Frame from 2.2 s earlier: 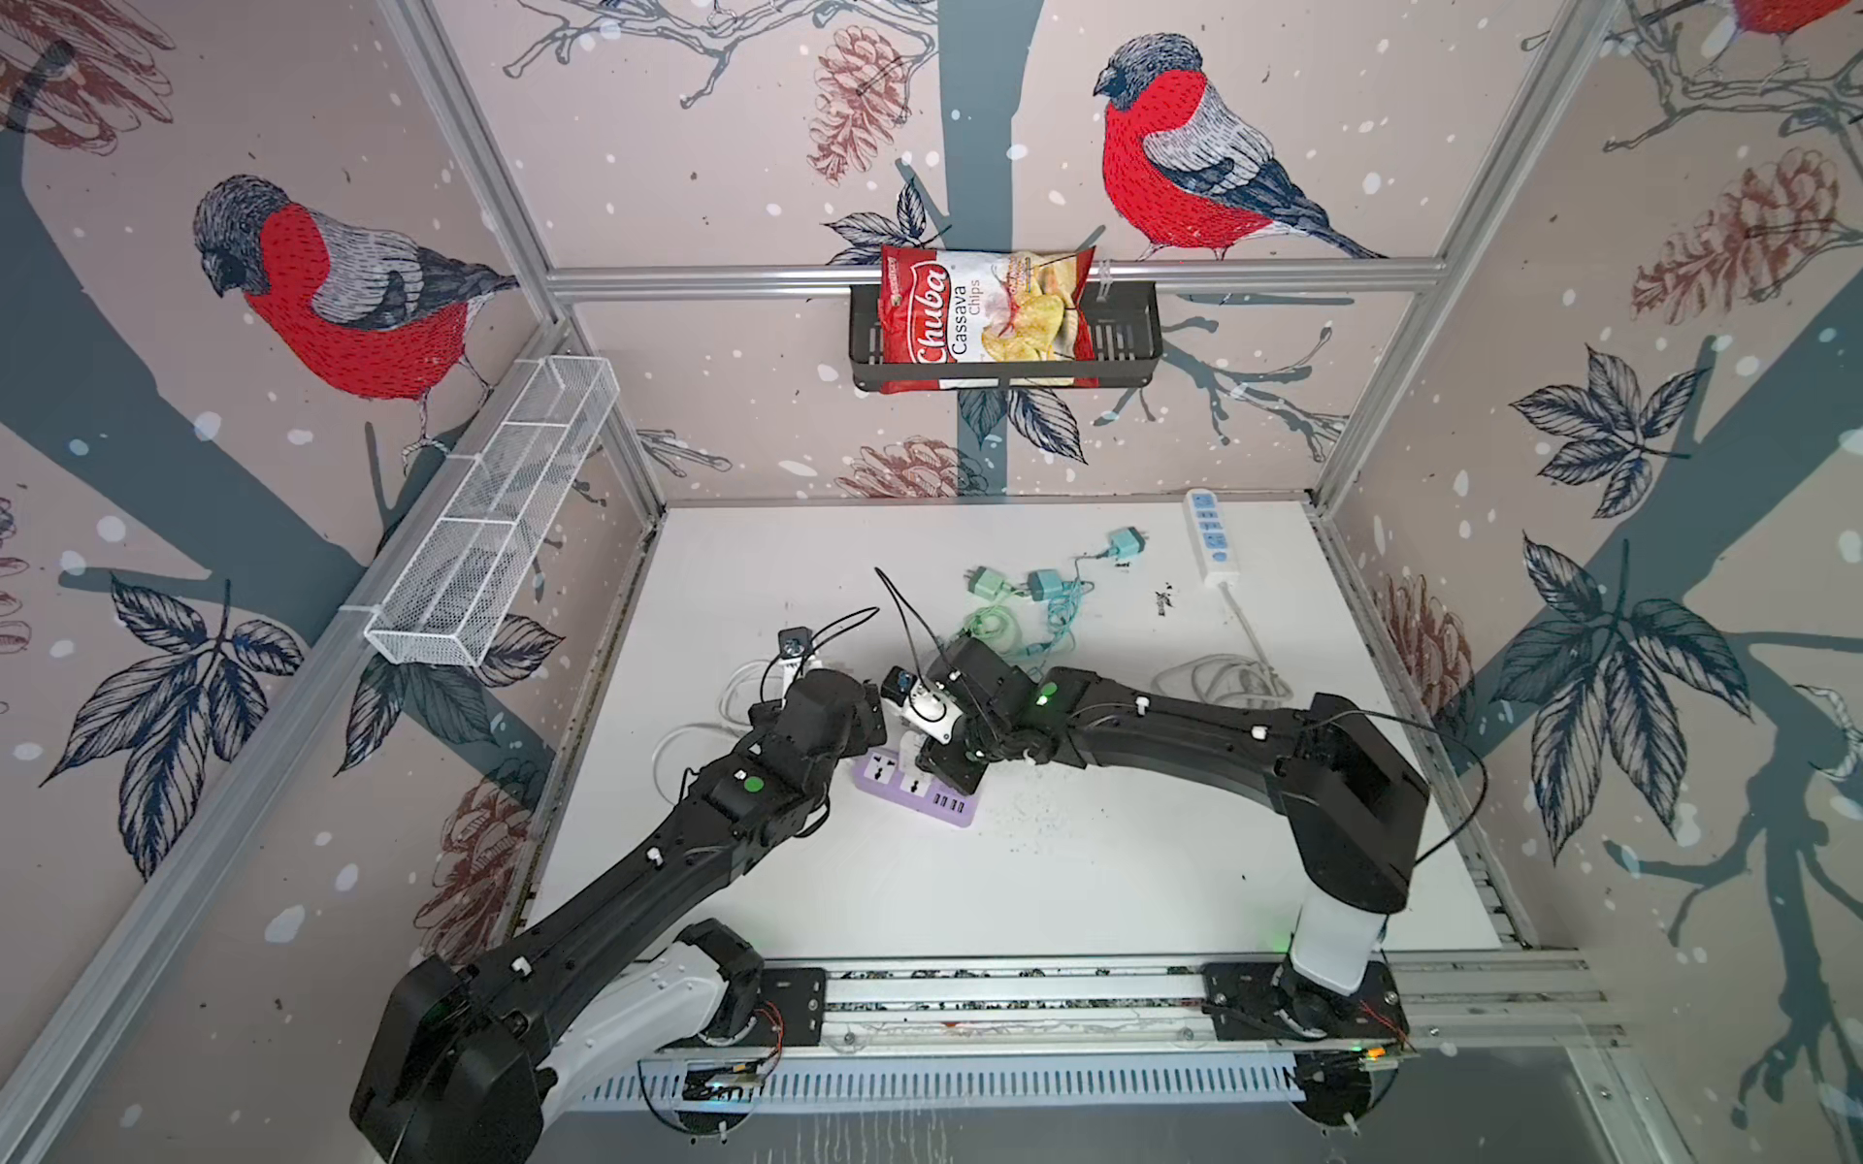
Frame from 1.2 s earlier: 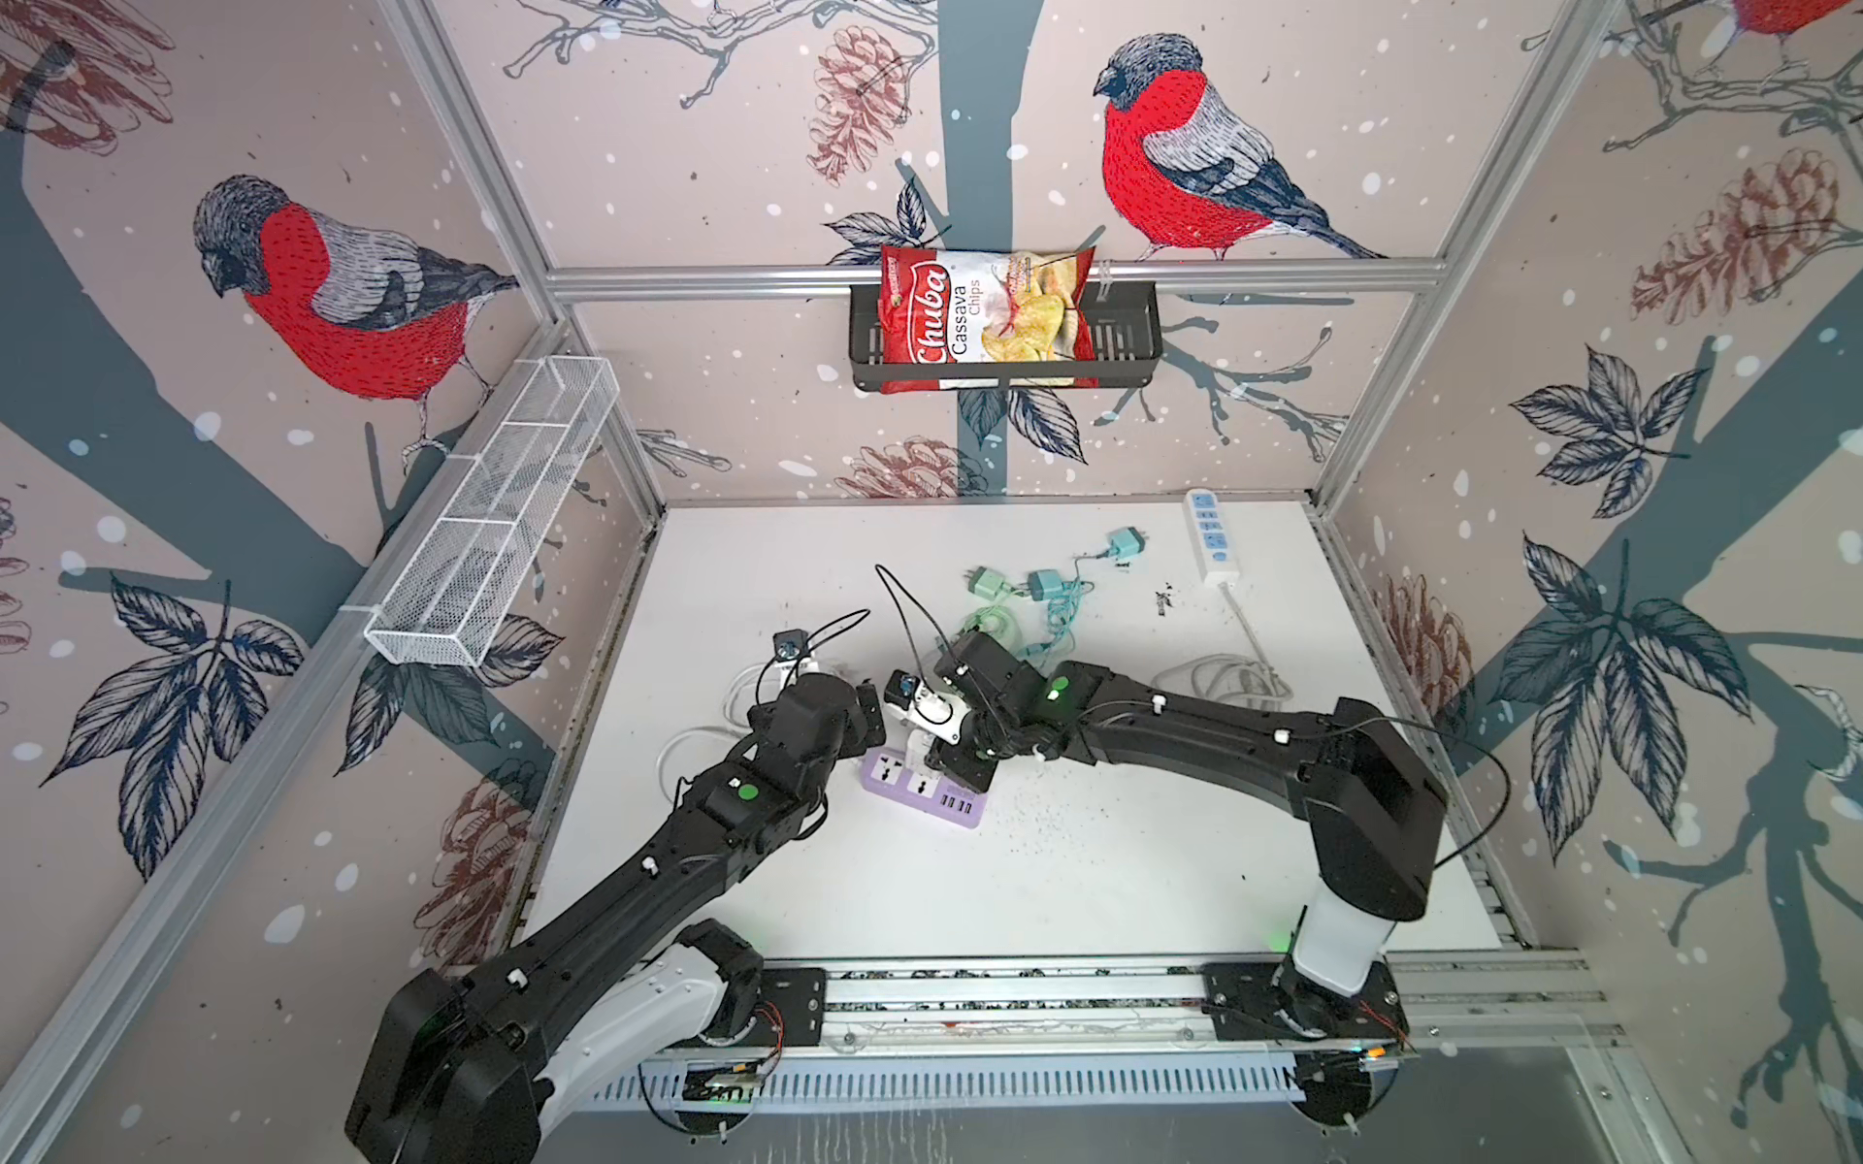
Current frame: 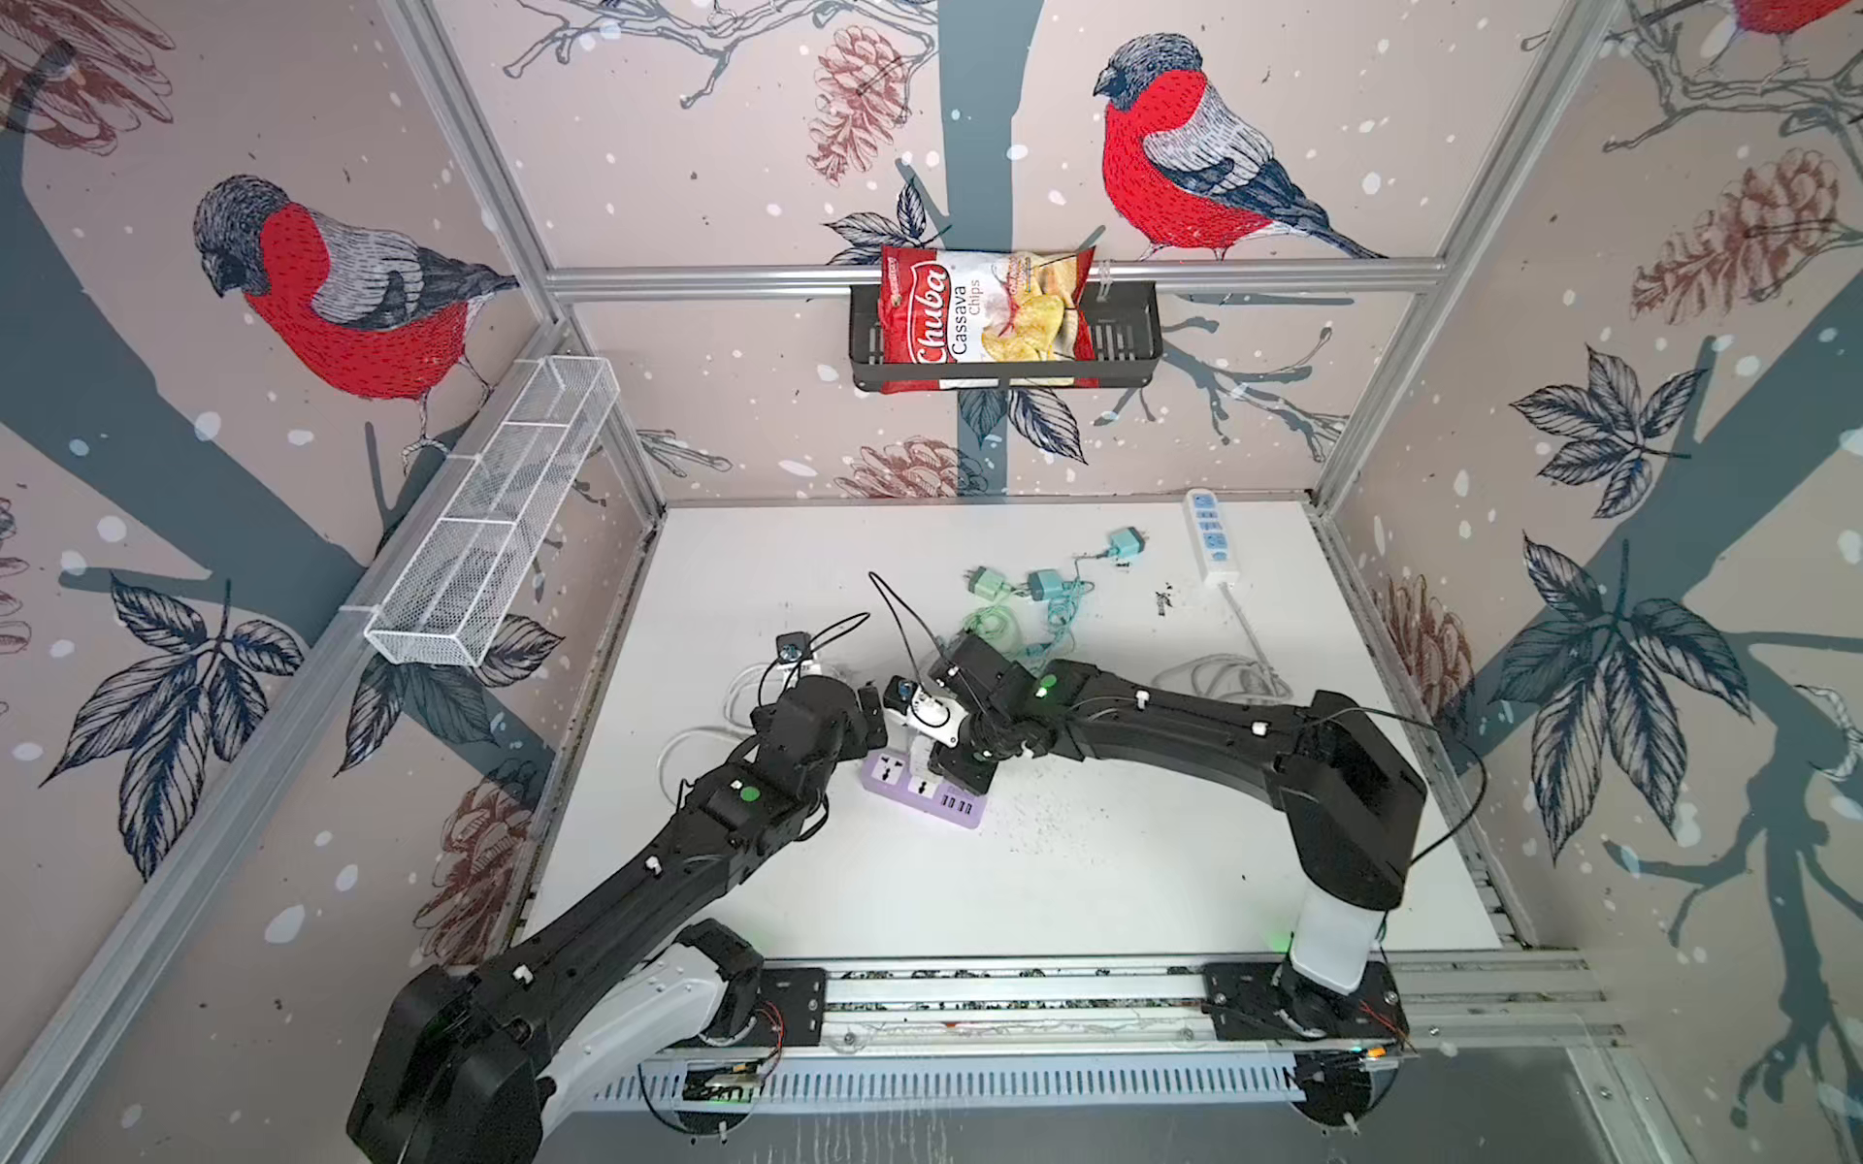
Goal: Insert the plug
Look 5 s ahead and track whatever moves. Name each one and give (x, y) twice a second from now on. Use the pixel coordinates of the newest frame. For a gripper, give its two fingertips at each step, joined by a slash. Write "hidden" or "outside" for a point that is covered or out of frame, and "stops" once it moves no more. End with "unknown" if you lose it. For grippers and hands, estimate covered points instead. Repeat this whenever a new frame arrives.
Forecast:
white charger with coiled cable: hidden hidden hidden hidden (937, 707) hidden hidden hidden (955, 695) (971, 684) (978, 690)
robot's left gripper: (795, 702)/(869, 690) (789, 702)/(863, 689) (790, 701)/(864, 688) (825, 684)/(896, 679) (884, 670)/(933, 676) (903, 703)/(952, 717) (907, 710)/(952, 723) (918, 714)/(946, 722) (945, 664)/(976, 670) stops
robot's right gripper: (933, 769)/(940, 752) (924, 771)/(931, 754) (921, 768)/(930, 751) (948, 777)/(971, 741) (1007, 723)/(1038, 694) (1038, 700)/(1072, 679) (1042, 700)/(1076, 679) (1046, 697)/(1082, 677) (1047, 688)/(1083, 669) (1033, 670)/(1065, 663) (1028, 628)/(1055, 632)

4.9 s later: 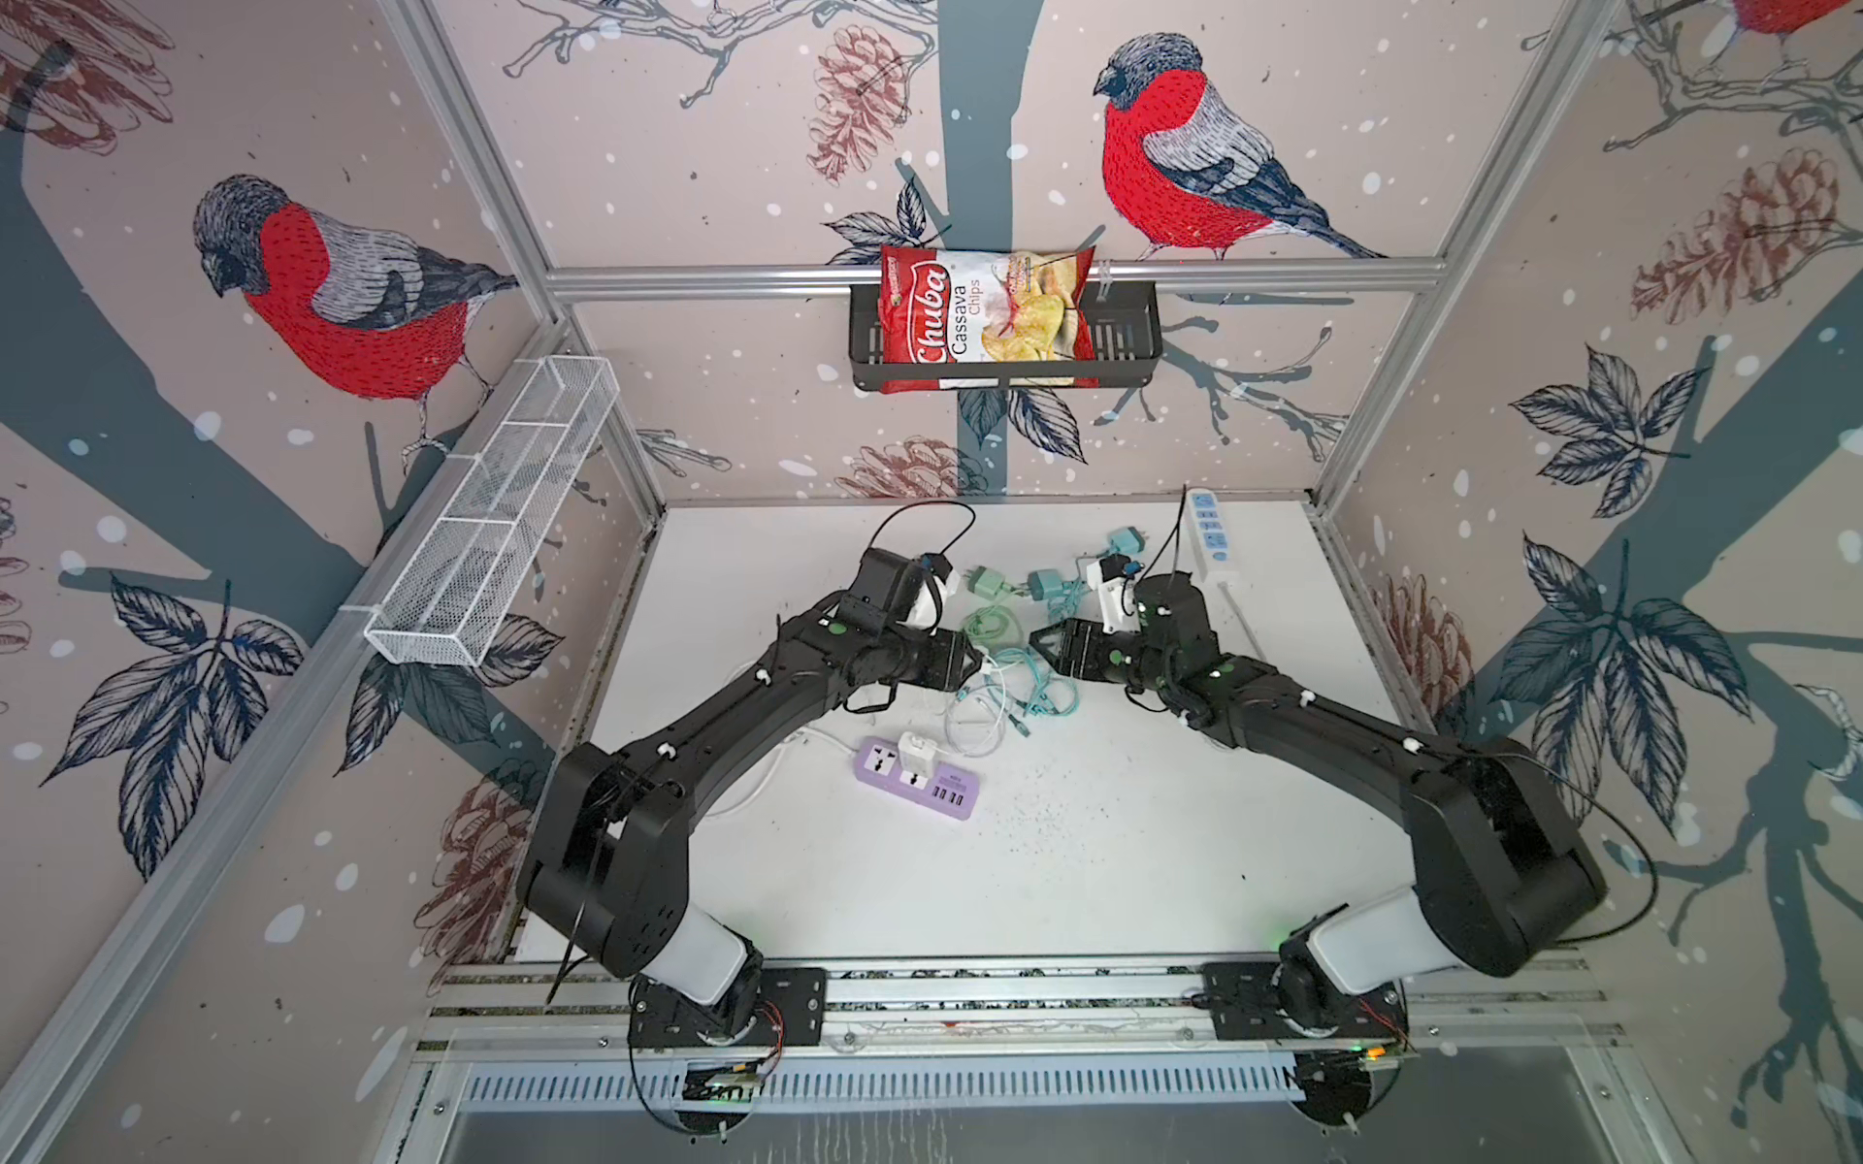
white charger with coiled cable: (978, 684) (978, 715) (982, 726) (987, 723) (991, 718) (994, 714) (996, 711) (996, 702) (1000, 694) (1005, 689) (1013, 679)
robot's left gripper: (948, 658)/(978, 663) (942, 688)/(972, 696) (962, 713)/(989, 720) (972, 704)/(998, 709) (976, 698)/(1001, 702) (977, 694)/(1002, 697) (978, 689)/(1003, 692) (976, 690)/(1002, 691) (975, 686)/(999, 682) (978, 678)/(1002, 673) (970, 670)/(1008, 662)
robot's right gripper: (1032, 638)/(1061, 643) (1005, 644)/(1033, 645) (1008, 723)/(1028, 723) (990, 731)/(1014, 733) (982, 720)/(1006, 724) (976, 714)/(997, 717) (977, 708)/(996, 711) (983, 702)/(1002, 703) (977, 693)/(997, 692) (981, 681)/(997, 680) (986, 673)/(1002, 672)

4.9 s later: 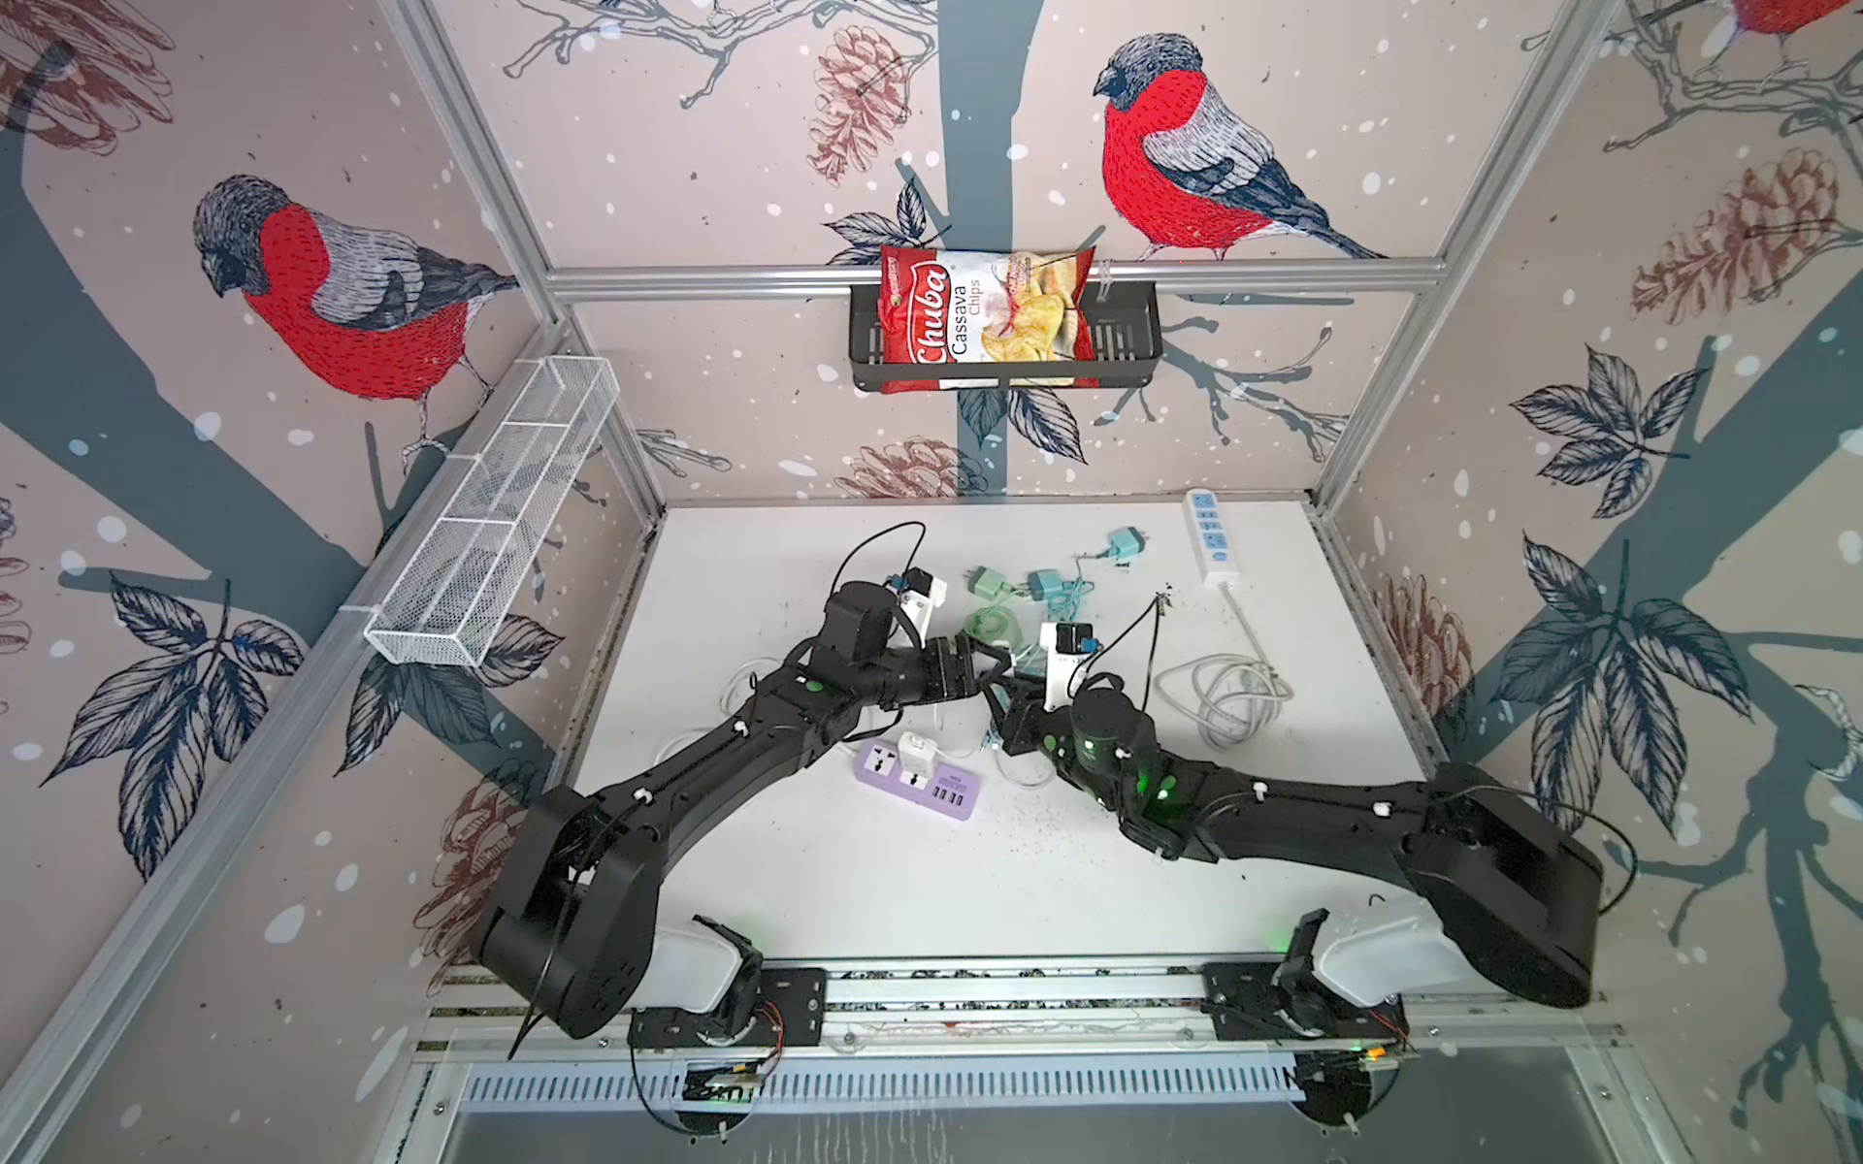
white charger with coiled cable: (1010, 684) (1024, 661) (944, 608) (858, 533) (850, 637) (876, 693) (890, 712) (887, 726) hidden hidden hidden
robot's left gripper: (970, 673)/(1010, 665) (907, 653)/(957, 643) (766, 675)/(824, 651) (760, 709)/(814, 683) (803, 744)/(833, 729) (837, 761)/(854, 753) (874, 746)/(886, 741) (885, 777)/(897, 772) (874, 781)/(897, 772) (826, 763)/(867, 748) (818, 765)/(857, 748)
robot's right gripper: (982, 675)/(998, 673) (1020, 640)/(1037, 643) (942, 603)/(961, 603) (840, 492)/(860, 490) (838, 612)/(858, 609) (865, 661)/(885, 659) (881, 667)/(901, 665) (890, 711)/(912, 709) (888, 729)/(909, 727) (895, 737)/(917, 737) (911, 728)/(932, 729)

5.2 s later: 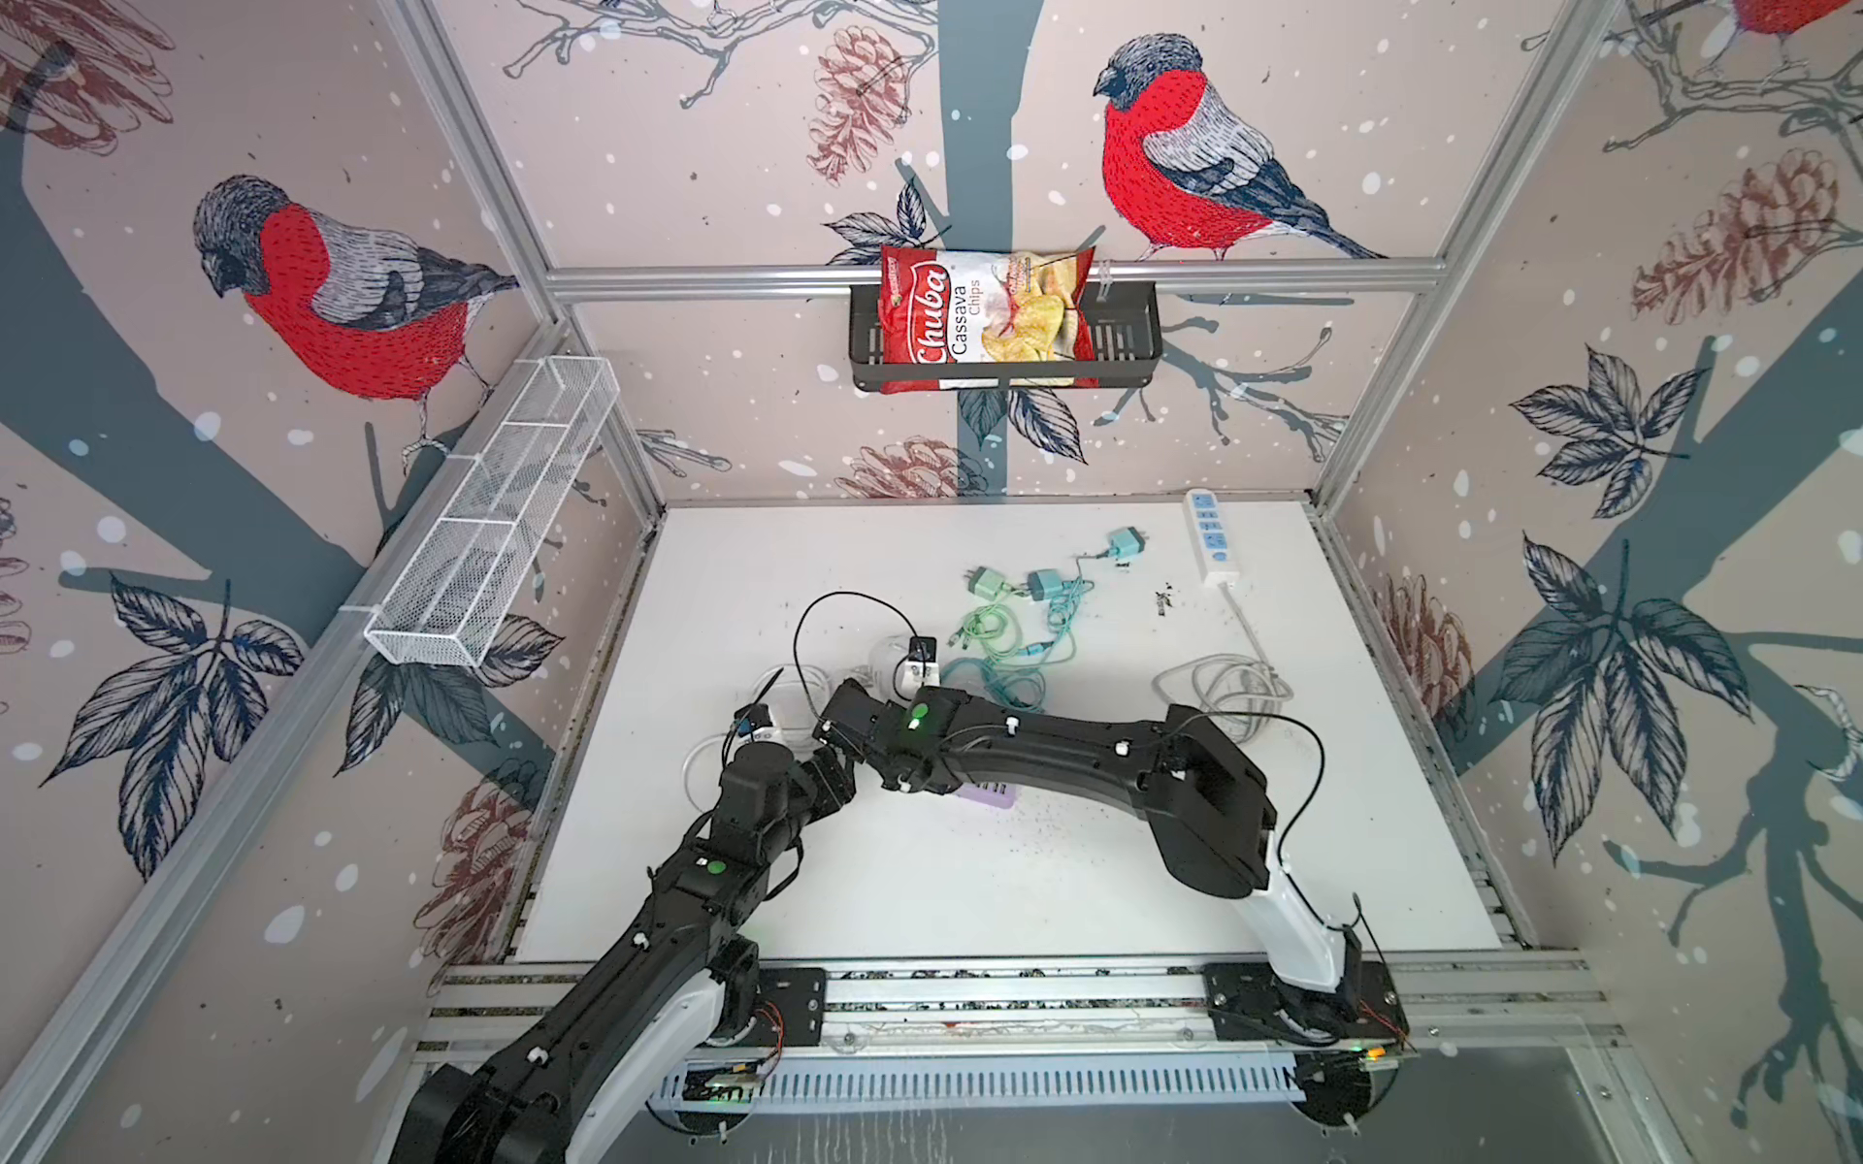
purple power strip: (955, 780) hidden hidden hidden hidden hidden (950, 785) (934, 783) (927, 778) (919, 770) (869, 756)
white charger plug: hidden hidden hidden hidden hidden hidden hidden (926, 760) (923, 754) (917, 747) (866, 732)
white charger with coiled cable: hidden hidden hidden hidden hidden hidden (911, 744) (911, 729) (909, 725) (903, 721) (864, 706)
robot's left gripper: (811, 768)/(850, 750) (810, 765)/(850, 748) (806, 762)/(848, 744) (796, 755)/(839, 735) (790, 753)/(837, 730) (783, 757)/(833, 733) (839, 732)/(884, 722) (1003, 764)/(1058, 784) (1063, 775)/(1112, 795) (1048, 785)/(1090, 796) (977, 766)/(1020, 765)
robot's right gripper: (909, 724)/(930, 725) (911, 725)/(932, 727) (915, 732)/(936, 735) (913, 745)/(934, 747) (915, 751)/(937, 753) (887, 757)/(931, 758) (996, 690)/(1043, 698) (1140, 666)/(1185, 687) (1173, 677)/(1217, 699) (1157, 691)/(1199, 711) (1135, 699)/(1176, 715)

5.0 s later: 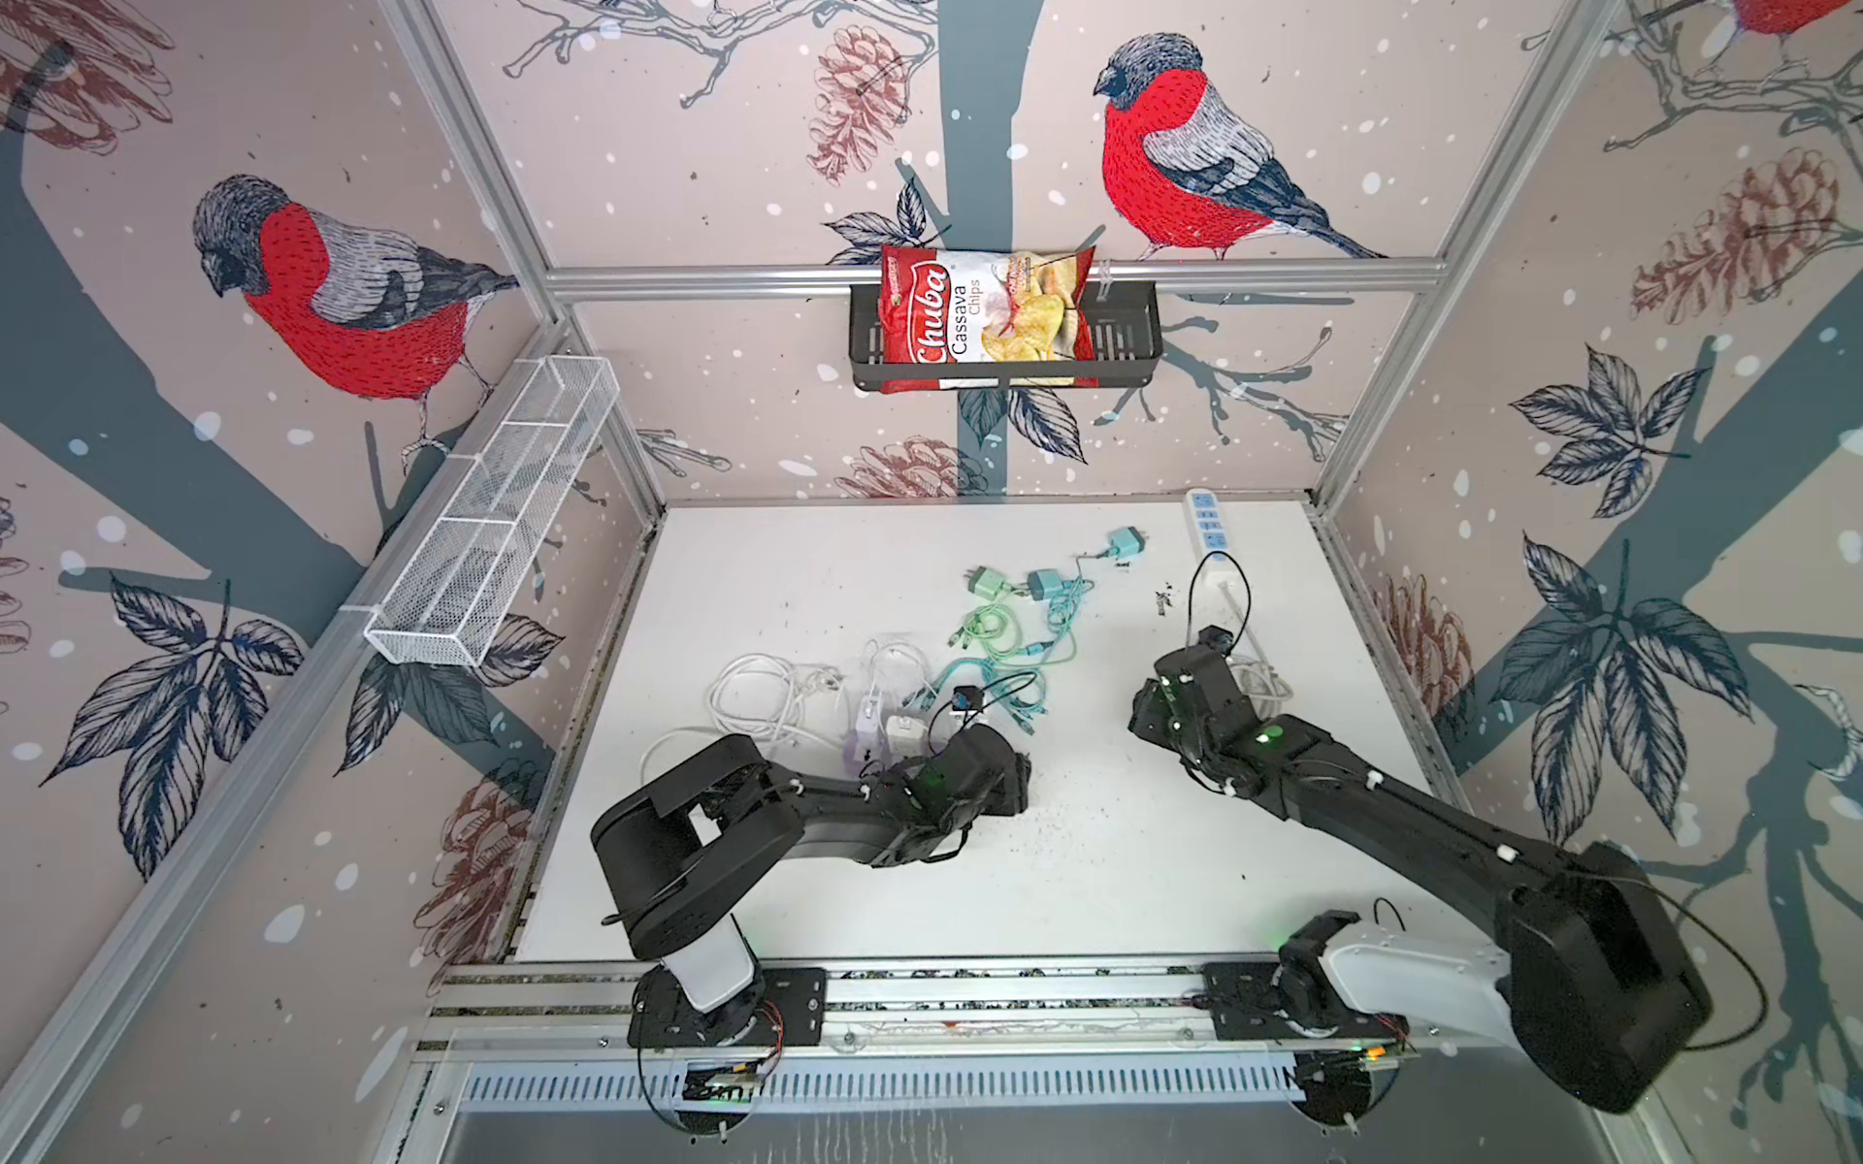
purple power strip: (873, 757) (806, 742) (789, 736) stops
white and blue power strip: (1208, 535) (1208, 535) (1208, 535) (1208, 535) (1209, 535) (1213, 535) (1217, 535) hidden (1019, 678) (975, 765) (969, 794)
white charger plug: (870, 733) (804, 710) (783, 704) (783, 704) (783, 704) hidden hidden (783, 704) stops
white charger with coiled cable: (870, 707) (774, 695) (754, 690) stops
robot's left gripper: (984, 767)/(1027, 768) (884, 747)/(925, 734) (867, 733)/(916, 717) (915, 664)/(966, 658) (921, 646)/(975, 645) (907, 642)/(963, 640) (904, 646)/(960, 643) (888, 668)/(945, 666) (854, 686)/(914, 681) (844, 707)/(902, 700) (853, 731)/(909, 725)
robot's right gripper: (1137, 699)/(1177, 714) (1123, 697)/(1164, 712) (1128, 656)/(1170, 672) (1178, 571)/(1215, 588) (1202, 540)/(1242, 556) (1201, 554)/(1245, 566) (1204, 559)/(1232, 566) (1180, 590)/(1217, 592) (1036, 723)/(1067, 700) (1001, 811)/(1025, 777) (995, 843)/(1017, 810)

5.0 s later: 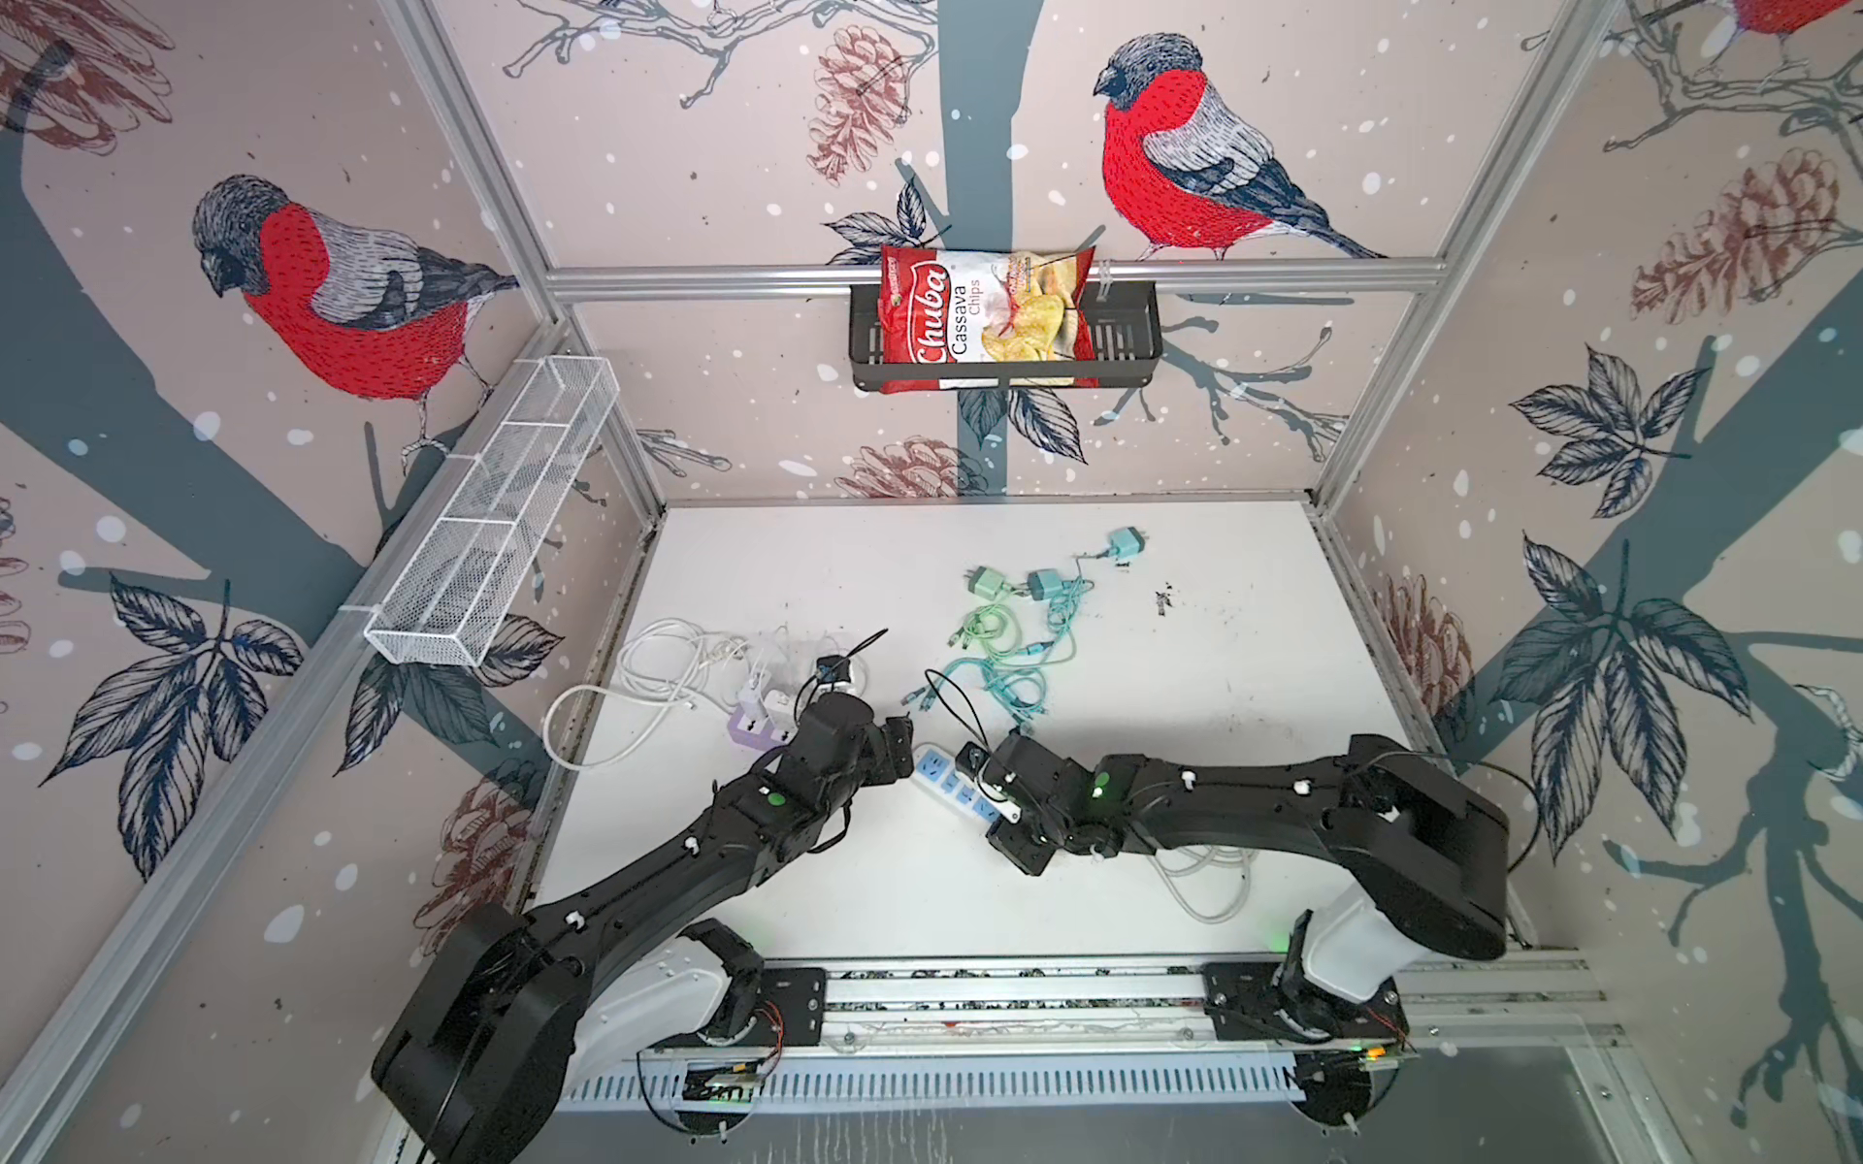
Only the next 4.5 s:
green charger with cable: (990, 605) (990, 605) (990, 605) (990, 605) (990, 605) (990, 605) (990, 605) (1004, 617) (1021, 631) (1039, 646)
robot's left gripper: (853, 731)/(909, 725) (863, 738)/(918, 733) (888, 742)/(942, 740) (913, 698)/(968, 699) (933, 626)/(986, 628) (950, 577)/(998, 576) (959, 556)/(1001, 550) (963, 565)/(1004, 559) (970, 595)/(1005, 590) (998, 636)/(1033, 639)
robot's right gripper: (995, 843)/(1017, 810) (1006, 825)/(1044, 788) (1120, 770)/(1172, 781) (1152, 791)/(1200, 818) (1168, 720)/(1212, 747) (1166, 715)/(1213, 737) (1168, 734)/(1216, 755) stops

